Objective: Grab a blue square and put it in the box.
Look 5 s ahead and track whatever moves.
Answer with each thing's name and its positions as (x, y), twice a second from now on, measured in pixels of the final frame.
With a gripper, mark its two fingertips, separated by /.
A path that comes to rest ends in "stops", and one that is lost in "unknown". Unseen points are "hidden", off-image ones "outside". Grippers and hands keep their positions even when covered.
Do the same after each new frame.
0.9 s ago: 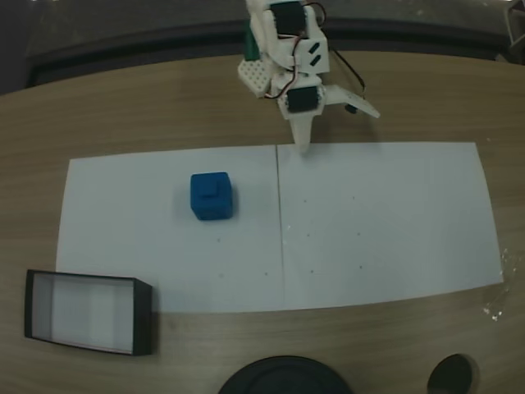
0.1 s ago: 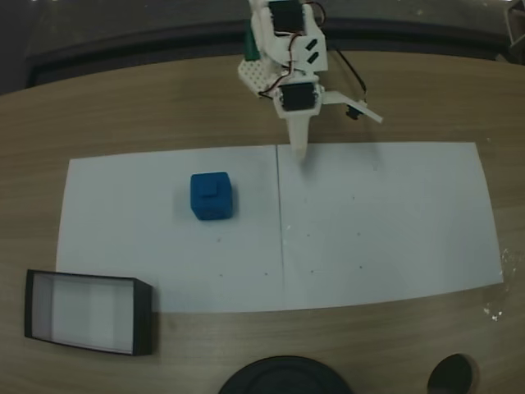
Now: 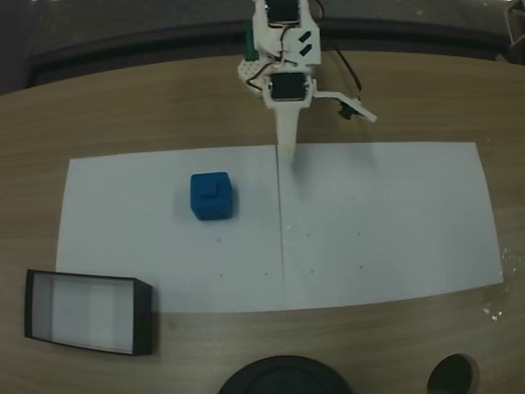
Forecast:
blue cube: (212, 196) (212, 196) (212, 196) (207, 201) (202, 207) (124, 254) (73, 297) (84, 309) (87, 308) stops
white robot gripper: (287, 163)/(287, 158) (226, 133)/(231, 130) (199, 203)/(214, 169) (190, 212)/(211, 180) (181, 221)/(207, 191) (101, 266)/(136, 236) (49, 306)/(89, 277) (81, 296)/(113, 274) (137, 241)/(152, 232) outside outside

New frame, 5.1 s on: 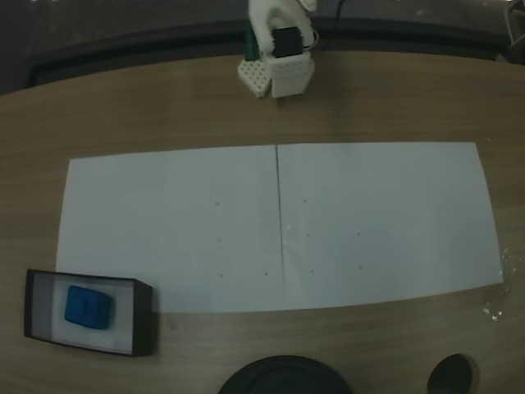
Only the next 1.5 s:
white robot gripper: outside (319, 104)/(317, 100) (298, 168)/(297, 162) (292, 162)/(292, 156)

